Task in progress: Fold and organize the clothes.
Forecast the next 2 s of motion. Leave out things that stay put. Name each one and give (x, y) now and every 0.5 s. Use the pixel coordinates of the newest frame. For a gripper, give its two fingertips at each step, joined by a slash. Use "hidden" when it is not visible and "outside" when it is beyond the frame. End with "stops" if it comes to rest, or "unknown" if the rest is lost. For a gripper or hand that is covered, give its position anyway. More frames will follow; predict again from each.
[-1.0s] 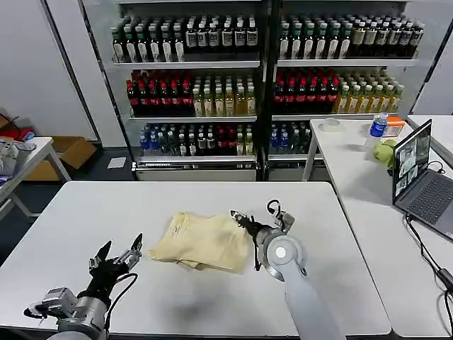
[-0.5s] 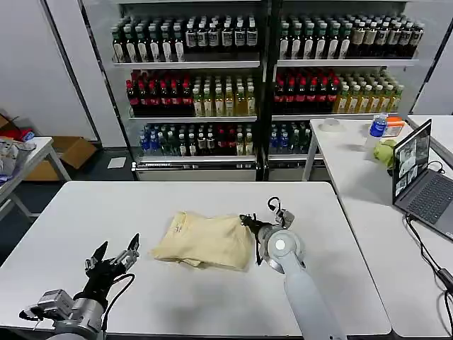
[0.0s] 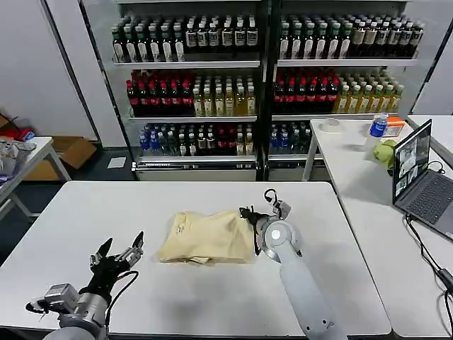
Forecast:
robot's left gripper: (116, 240)/(142, 235) (124, 233)/(149, 229) (125, 235)/(152, 232) (128, 238)/(155, 236) (127, 238)/(155, 237)
robot's right gripper: (231, 203)/(247, 213) (249, 195)/(269, 198) (285, 208)/(310, 207) (298, 220)/(327, 218) (300, 223)/(330, 220)

